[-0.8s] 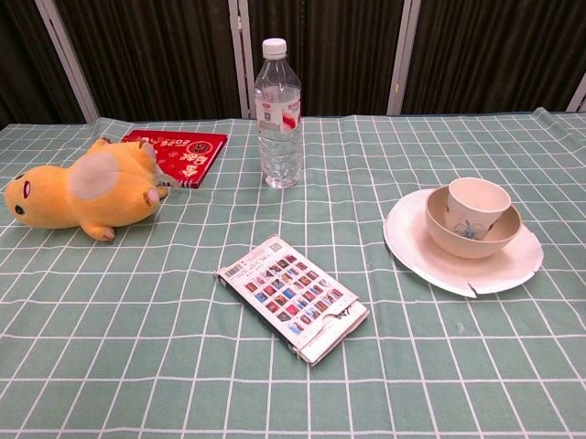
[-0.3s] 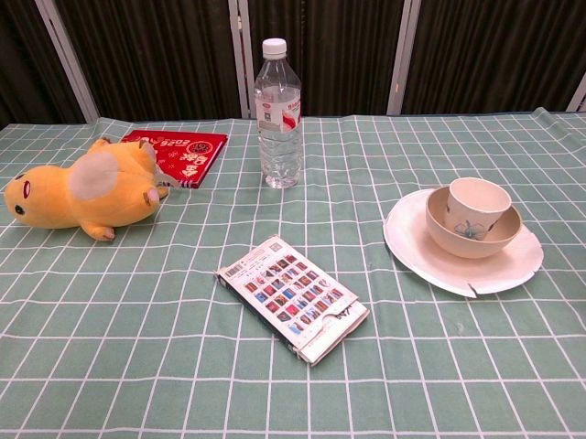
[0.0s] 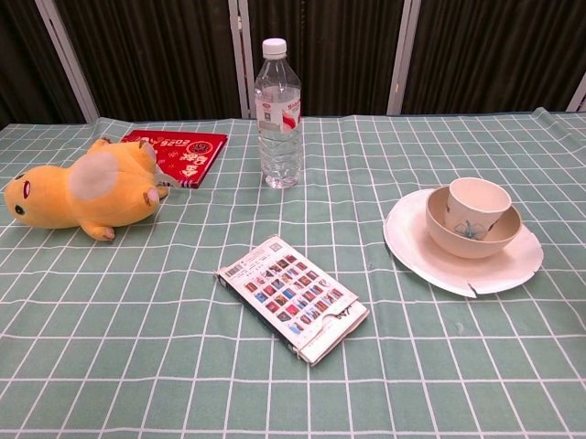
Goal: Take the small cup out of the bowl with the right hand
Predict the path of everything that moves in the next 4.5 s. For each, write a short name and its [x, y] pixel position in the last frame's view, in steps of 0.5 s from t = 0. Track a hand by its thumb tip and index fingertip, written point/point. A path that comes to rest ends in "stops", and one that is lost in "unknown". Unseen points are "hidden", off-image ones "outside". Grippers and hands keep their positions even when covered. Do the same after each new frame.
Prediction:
small white cup with blue flower: [475, 214] [475, 214] [475, 214] [475, 214] [475, 214] [474, 209] [497, 172] [584, 160] hidden hidden
right robot hand: outside [509, 221]/[492, 184] [498, 220]/[488, 197] [493, 222]/[485, 202] [489, 221]/[484, 207] [489, 209]/[487, 198] [518, 165]/[516, 154] outside outside outside

